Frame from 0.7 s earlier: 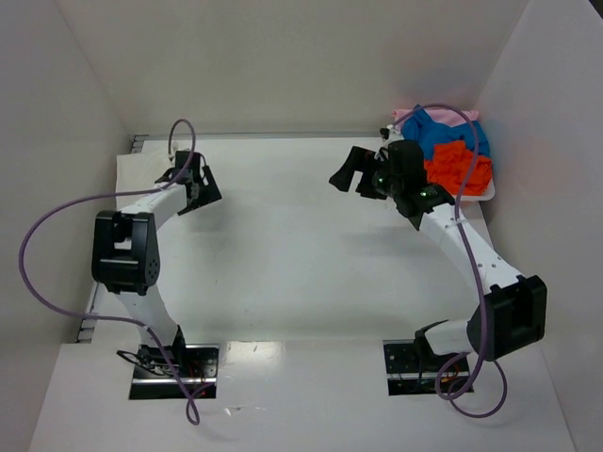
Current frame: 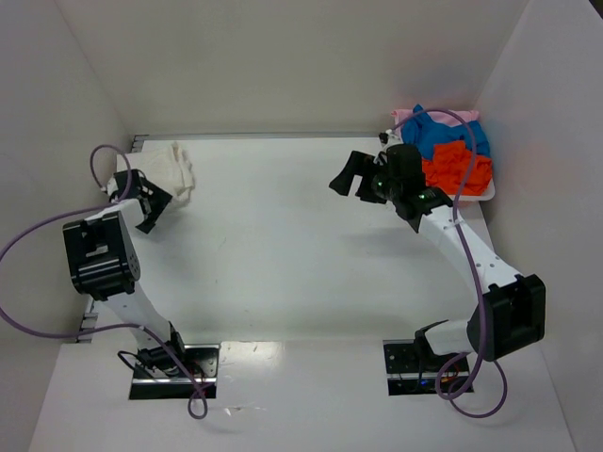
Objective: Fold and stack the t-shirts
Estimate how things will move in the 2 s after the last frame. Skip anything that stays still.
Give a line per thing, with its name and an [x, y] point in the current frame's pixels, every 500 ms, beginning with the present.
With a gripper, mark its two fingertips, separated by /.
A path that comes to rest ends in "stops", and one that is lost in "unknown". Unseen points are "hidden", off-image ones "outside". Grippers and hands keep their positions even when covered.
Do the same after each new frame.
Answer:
robot's left gripper: [154, 223]/[168, 202] [158, 218]/[169, 197] [145, 193]/[156, 173] [170, 196]/[170, 196] [187, 206]/[197, 196]

